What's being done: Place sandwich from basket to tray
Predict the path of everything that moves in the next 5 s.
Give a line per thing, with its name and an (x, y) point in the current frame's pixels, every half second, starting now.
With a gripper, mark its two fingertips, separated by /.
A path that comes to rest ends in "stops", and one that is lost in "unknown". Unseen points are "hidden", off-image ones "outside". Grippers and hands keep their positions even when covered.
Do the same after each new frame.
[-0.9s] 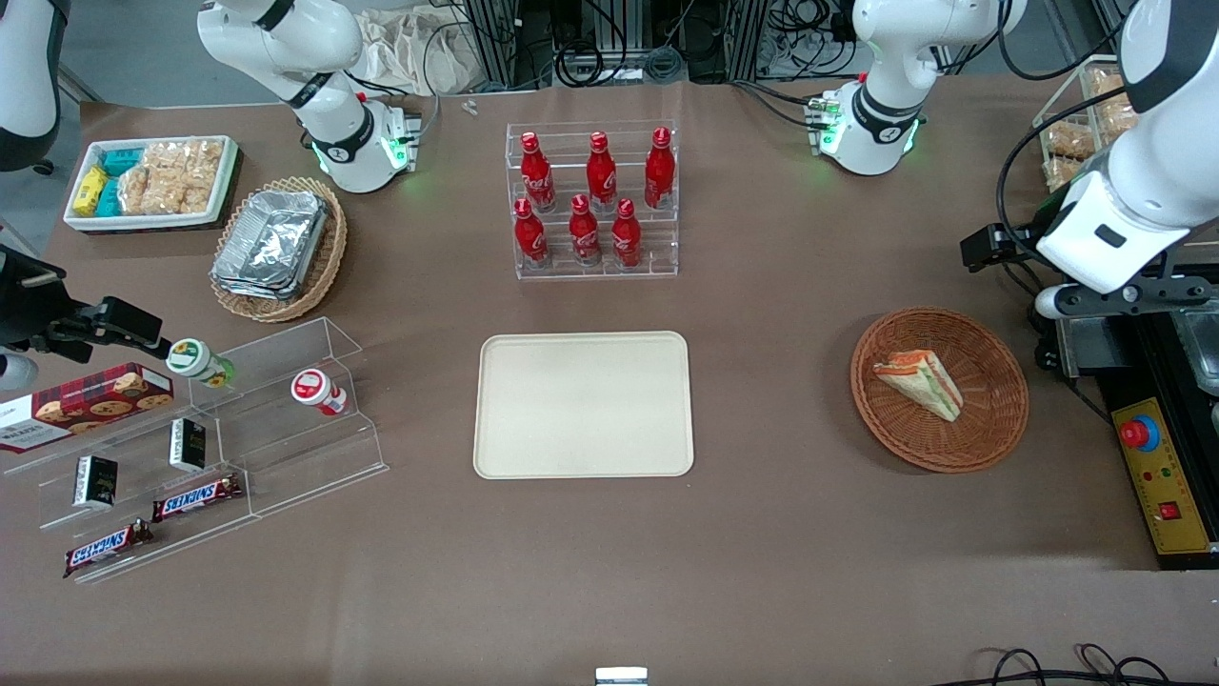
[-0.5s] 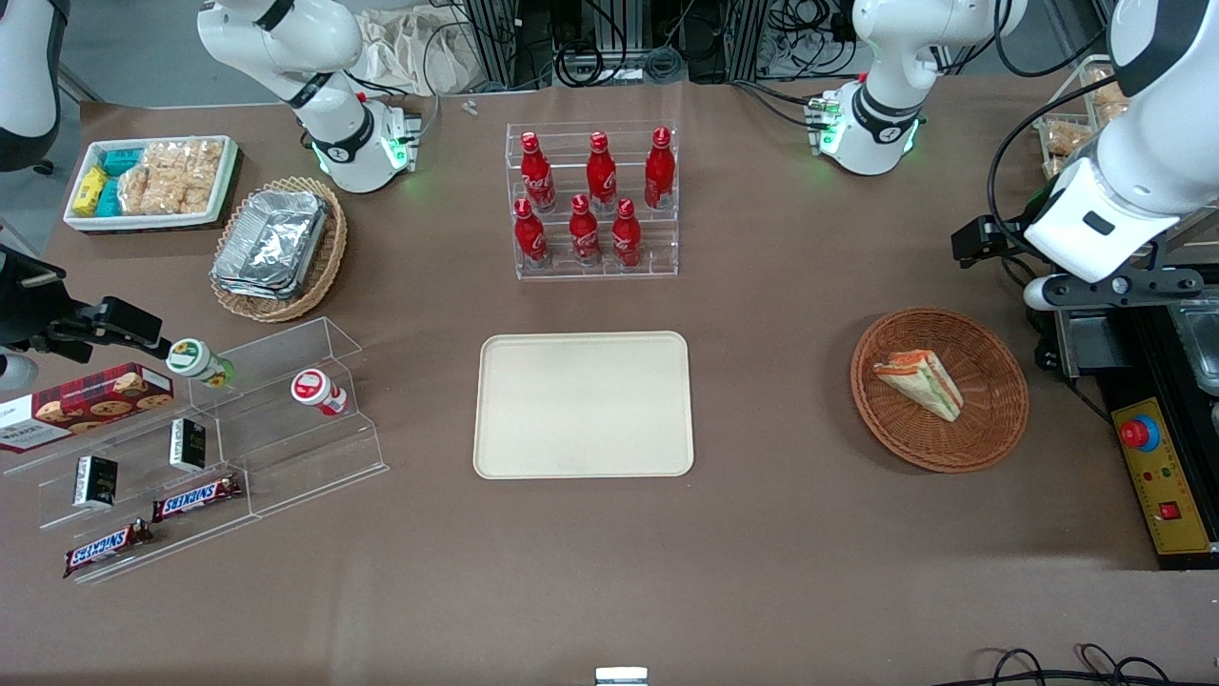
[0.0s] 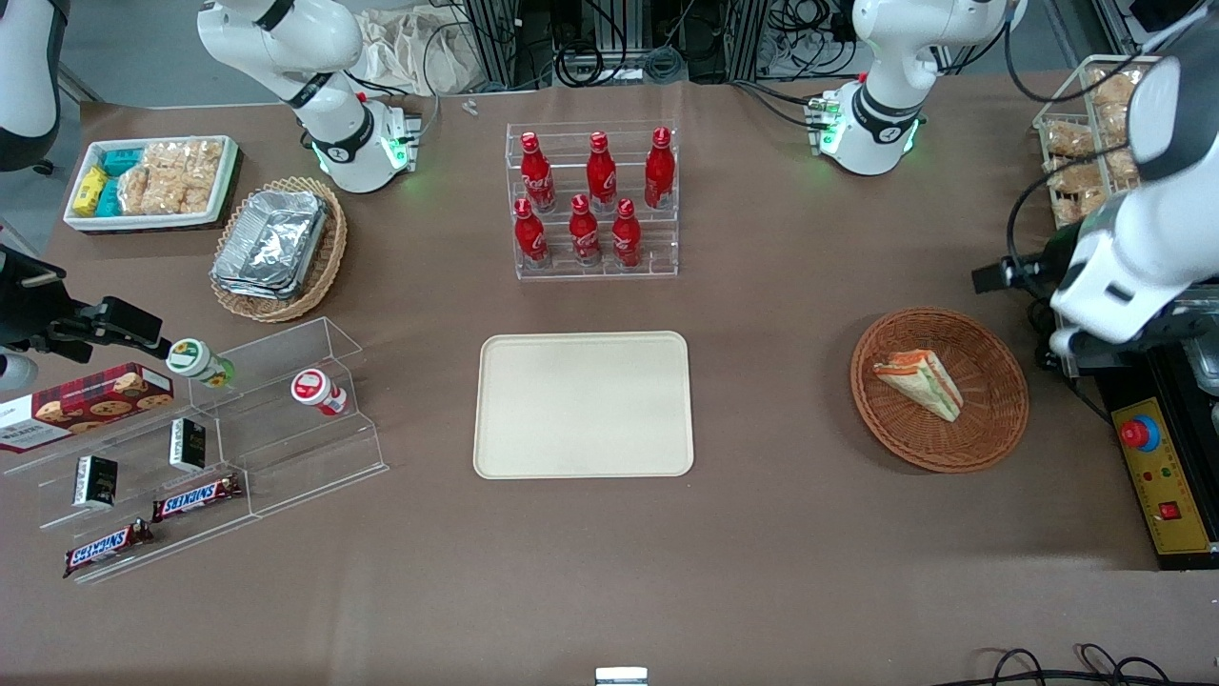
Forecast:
triangular sandwich: (920, 383) (920, 383) (920, 383) (920, 383) (907, 374) (855, 337) (738, 364) (678, 396) (665, 402) stops
gripper: (979, 289)/(1052, 274) (929, 362)/(982, 334) (899, 375)/(940, 340) (910, 390)/(937, 360) (926, 378)/(937, 365) (878, 330)/(887, 325) (731, 339)/(741, 337) (671, 378)/(680, 378) (650, 389)/(681, 387) (644, 383)/(697, 381) (766, 367)/(833, 358)

